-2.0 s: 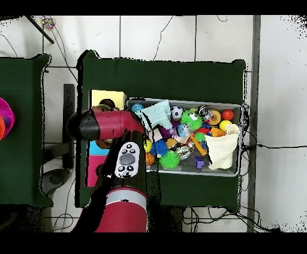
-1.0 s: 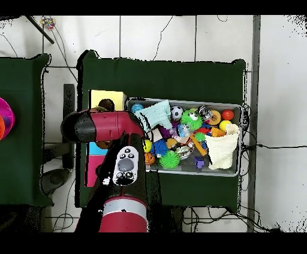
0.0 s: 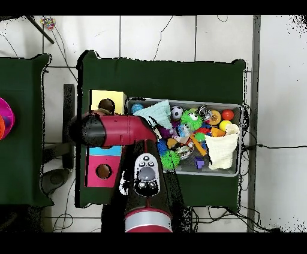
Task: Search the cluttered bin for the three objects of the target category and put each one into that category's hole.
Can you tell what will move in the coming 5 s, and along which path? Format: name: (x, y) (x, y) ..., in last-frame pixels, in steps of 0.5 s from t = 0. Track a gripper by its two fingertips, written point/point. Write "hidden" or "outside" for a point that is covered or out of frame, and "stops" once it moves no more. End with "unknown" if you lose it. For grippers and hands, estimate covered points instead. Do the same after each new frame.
gripper: (110, 114)/(110, 114) (126, 121)/(126, 121) (147, 125)/(147, 125) (151, 127)/(151, 127) (147, 132)/(147, 132) (145, 133)/(145, 133) (144, 132)/(144, 132) (146, 130)/(146, 130) (168, 129)/(168, 129) (180, 132)/(180, 132) (177, 132)/(177, 132)

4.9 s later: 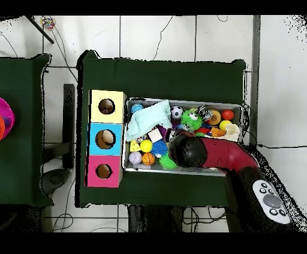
gripper: (178, 132)/(178, 132) (176, 130)/(176, 130) (176, 125)/(176, 125) (180, 123)/(180, 123) (189, 121)/(189, 121) (195, 112)/(195, 112) (186, 112)/(186, 112) (184, 113)/(184, 113) (165, 113)/(165, 113) (142, 113)/(147, 113) (141, 115)/(151, 114)

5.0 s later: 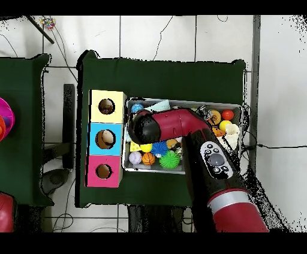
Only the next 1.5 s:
gripper: (148, 124)/(157, 123) (152, 124)/(156, 124) (154, 124)/(155, 124) (159, 132)/(159, 132)

